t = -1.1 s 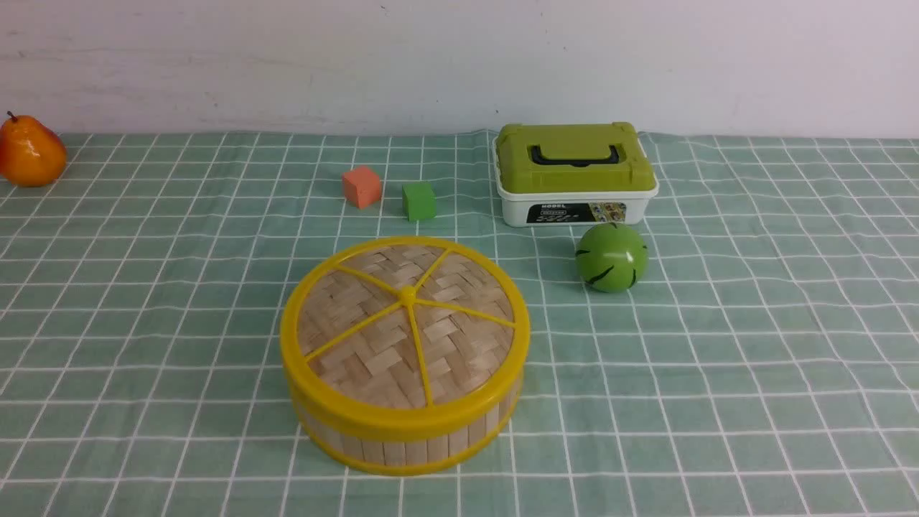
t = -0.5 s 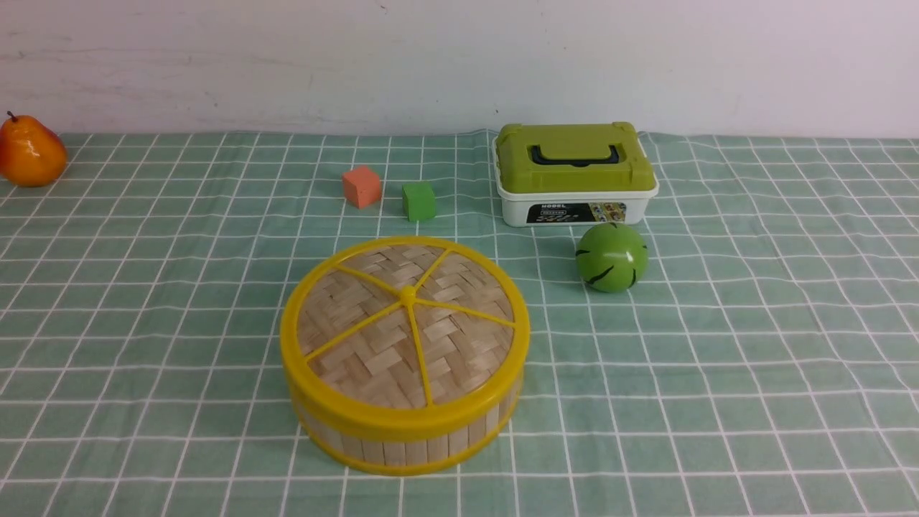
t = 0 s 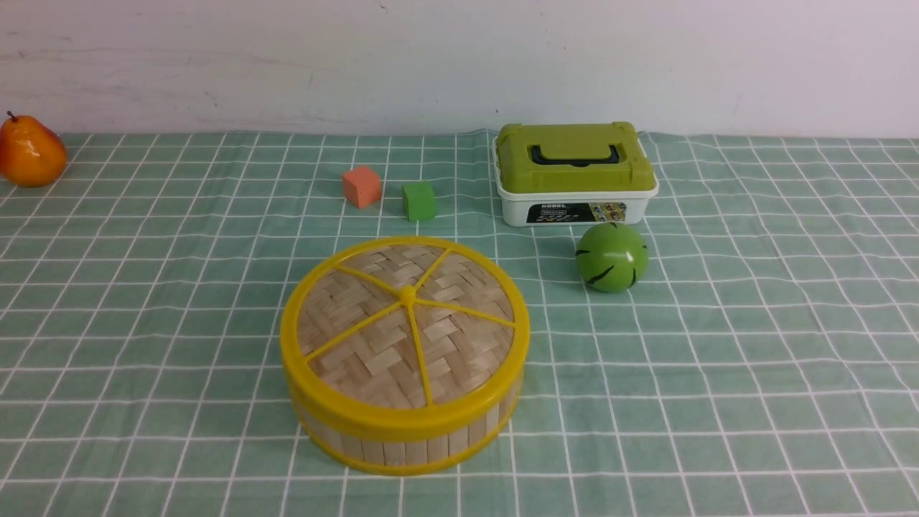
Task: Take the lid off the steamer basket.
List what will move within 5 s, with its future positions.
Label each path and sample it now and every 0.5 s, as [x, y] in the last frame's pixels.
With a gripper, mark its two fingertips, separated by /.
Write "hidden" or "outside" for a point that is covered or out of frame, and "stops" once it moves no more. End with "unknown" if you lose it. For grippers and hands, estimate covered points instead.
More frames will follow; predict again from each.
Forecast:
yellow-rimmed woven steamer lid: [405, 332] [405, 332] [405, 332] [405, 332] [405, 332] [405, 332] [405, 332] [405, 332] [405, 332] [412, 320] [446, 264]
robot's right gripper: outside outside outside outside outside outside [890, 328]/[891, 328] [595, 229]/[597, 227] [410, 287]/[440, 262] [384, 306]/[412, 283] [415, 258]/[423, 251]

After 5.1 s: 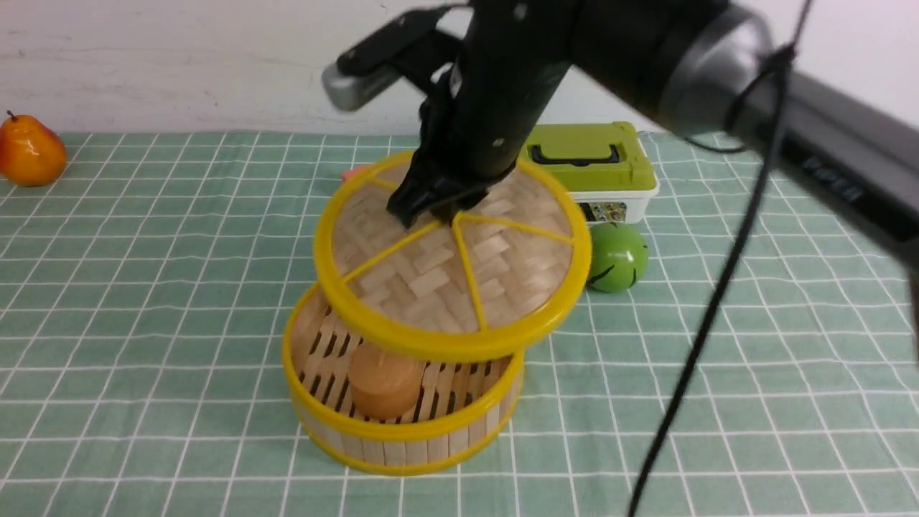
yellow-rimmed woven steamer lid: [452, 253] [730, 322] [687, 377] [679, 386] stops
robot's right gripper: [439, 213]/[448, 205] [727, 270]/[738, 265] [680, 337]/[692, 333] [739, 222]/[774, 212] outside outside outside outside stops

